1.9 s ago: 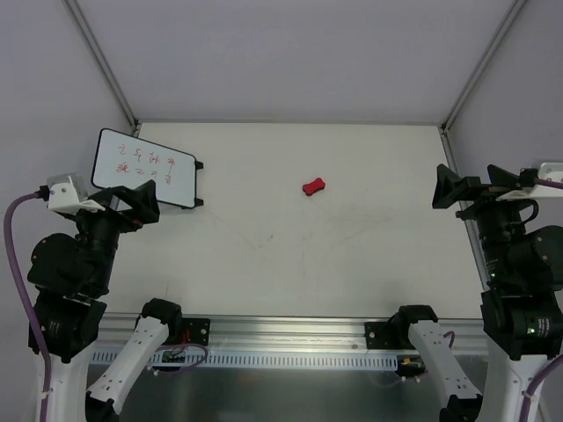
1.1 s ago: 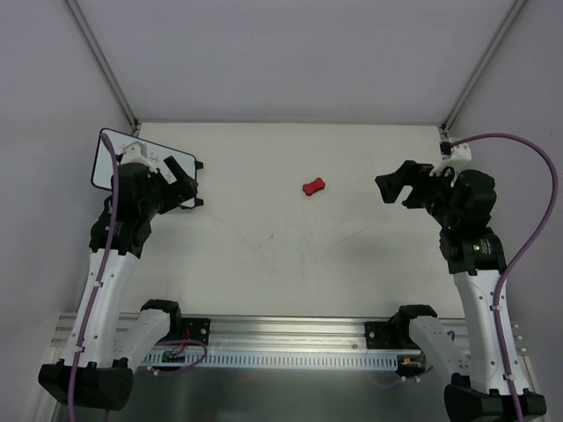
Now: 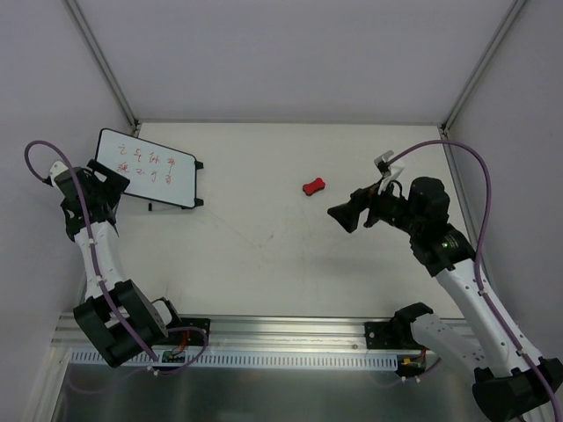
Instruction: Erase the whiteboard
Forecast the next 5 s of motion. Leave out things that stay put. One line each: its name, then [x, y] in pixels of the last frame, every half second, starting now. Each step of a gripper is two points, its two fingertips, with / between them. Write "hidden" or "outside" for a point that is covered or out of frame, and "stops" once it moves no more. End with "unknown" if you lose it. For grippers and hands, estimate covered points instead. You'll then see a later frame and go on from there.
small black-framed whiteboard: [146, 169] [146, 169] [146, 168] [145, 166] [144, 165] [139, 161] [165, 144] [202, 161] [225, 180] [229, 183] [230, 184]
robot's left gripper: [105, 200]/[121, 177] [107, 193]/[121, 176] [110, 184]/[115, 178] [113, 170]/[114, 169] [113, 171]/[114, 170] [108, 163]/[108, 163] [122, 139]/[123, 138] [190, 159]/[191, 158] [199, 173]/[200, 173] [203, 178]/[204, 178] [204, 179]/[204, 179]
robot's right gripper: [329, 209]/[351, 195] [326, 213]/[346, 198] [325, 213]/[345, 198] [324, 214]/[344, 199] [323, 218]/[342, 203] [323, 218]/[342, 203] [324, 207]/[347, 198] [326, 171]/[352, 177] [313, 171]/[334, 183] [310, 182]/[325, 193] [316, 186]/[317, 186]

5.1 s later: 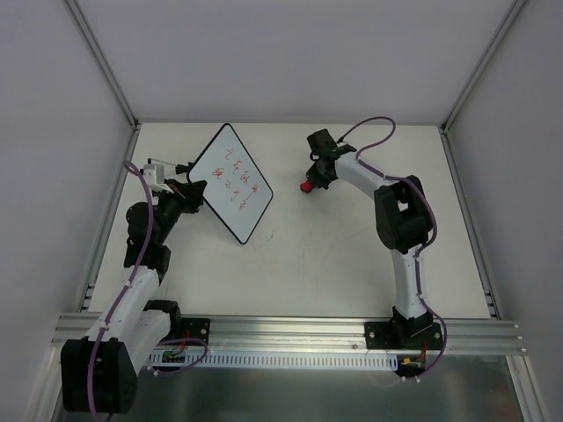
small black-framed whiteboard: [230, 184] [227, 182] [224, 179] stops
red bone-shaped eraser: [311, 183] [264, 162] [241, 174] [297, 217] [311, 236] [312, 236] [312, 236] [312, 236] [294, 210] [257, 183] [219, 160]
robot's right gripper: [314, 184]/[314, 184] [258, 156]/[258, 156] [247, 174]/[247, 174] [301, 216]/[301, 216] [315, 234]/[325, 234] [306, 225]/[329, 224] [308, 232]/[322, 232] [309, 233]/[317, 232] [297, 209]/[298, 209] [238, 159]/[238, 160] [216, 154]/[217, 154]

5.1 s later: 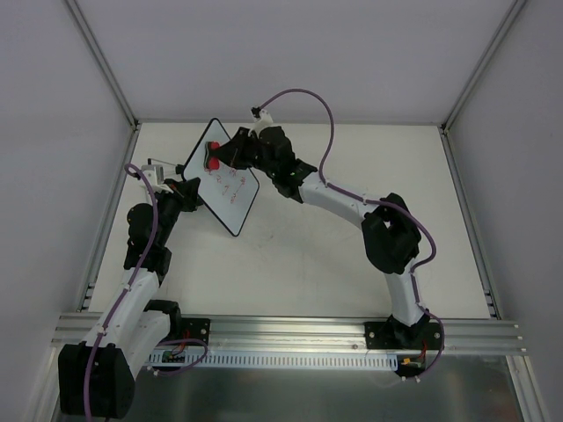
red bone-shaped eraser: [211, 156] [219, 171] [234, 193] [207, 166] [235, 196] [241, 197] [223, 173] [215, 164] [238, 173] [246, 206] [238, 205]
robot's left gripper: [197, 177]/[198, 177] [198, 178]/[199, 178] [198, 179]/[199, 179] [198, 179]/[199, 179] [203, 179]/[204, 179] stops
robot's right gripper: [214, 152]/[215, 153] [235, 188]/[236, 188] [236, 191]/[236, 191] [209, 163]/[209, 164] [233, 192]/[234, 192] [245, 198]/[246, 198] [220, 165]/[221, 166] [215, 164]/[216, 164] [238, 165]/[240, 165] [250, 210]/[251, 210] [234, 197]/[236, 197]

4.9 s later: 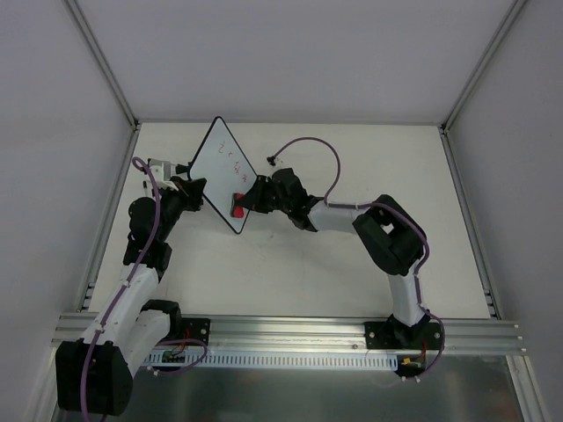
small black-framed whiteboard: [223, 175] [225, 176] [226, 177] [228, 178] [231, 180] [235, 182] stops
red bone-shaped eraser: [238, 206] [238, 204] [242, 198] [237, 171] [234, 155] [257, 170] [242, 152] [242, 151] [258, 167] [230, 149] [260, 186]
robot's left gripper: [206, 179]/[206, 179] [205, 179]/[206, 179] [209, 181]/[210, 181] [209, 181]/[210, 181] [211, 184]/[212, 184] [215, 186]/[216, 186] stops
robot's right gripper: [238, 202]/[240, 203] [234, 193]/[235, 193] [252, 211]/[254, 211] [237, 166]/[239, 167] [231, 147]/[233, 148] [265, 171]/[266, 172] [248, 148]/[249, 148] [233, 144]/[234, 144] [260, 164]/[261, 165] [231, 146]/[233, 147] [262, 182]/[264, 183]

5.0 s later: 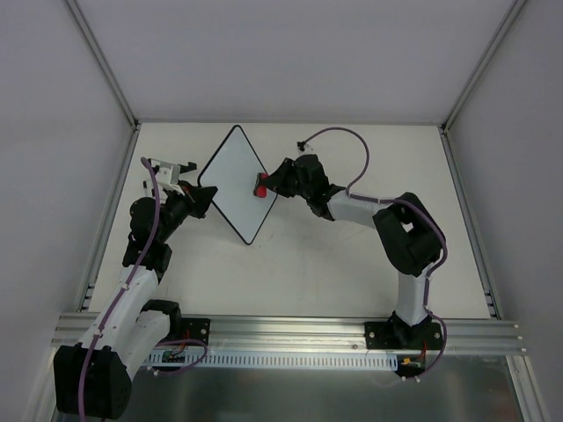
small black-framed whiteboard: [238, 185] [236, 183] [233, 181] [233, 181] [236, 183] [238, 184] [236, 184] [229, 181] [193, 165] [158, 153] [151, 148]
red bone-shaped eraser: [260, 186] [259, 192] [246, 177] [255, 191] [268, 191] [308, 196] [339, 210] stops
robot's left gripper: [216, 187]/[217, 188] [216, 187]/[217, 187] [213, 185]/[213, 185] [214, 185]/[214, 185] [213, 184]/[214, 184] [216, 186]/[217, 186] [212, 186]/[212, 186] [207, 184]/[207, 184] [178, 167]/[179, 167] [134, 154]/[134, 153] [132, 148]/[132, 148]
robot's right gripper: [262, 182]/[264, 183] [265, 191]/[267, 192] [239, 164]/[241, 165] [258, 193]/[259, 194] [261, 195]/[262, 196] [315, 182]/[317, 183] [339, 209]/[349, 213] [333, 207]/[361, 213] [334, 189]/[362, 194] [333, 200]/[361, 203] [332, 203]/[360, 205]

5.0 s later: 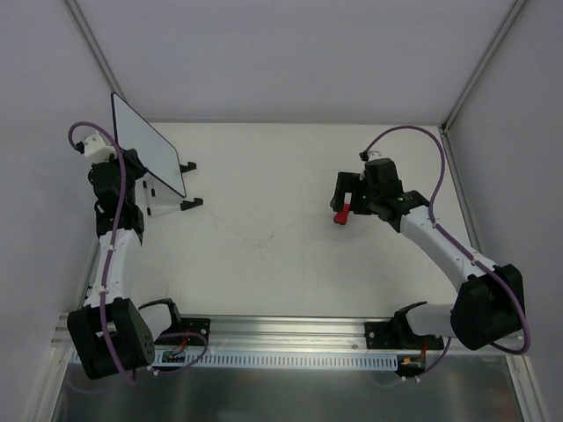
small black-framed whiteboard: [150, 148] [159, 153] [158, 159] [156, 161] [153, 165] [154, 165] [155, 165] [156, 167] [157, 168] [157, 170] [157, 174]
robot's left gripper: [132, 148]/[132, 148] [139, 153]/[140, 153] [139, 162]/[139, 162] [138, 165]/[138, 165] [139, 177]/[144, 174] [144, 181]/[146, 180] [144, 178]/[145, 177] [144, 179]/[145, 178] [145, 181]/[146, 181] [146, 184]/[147, 183] [147, 191]/[150, 188]

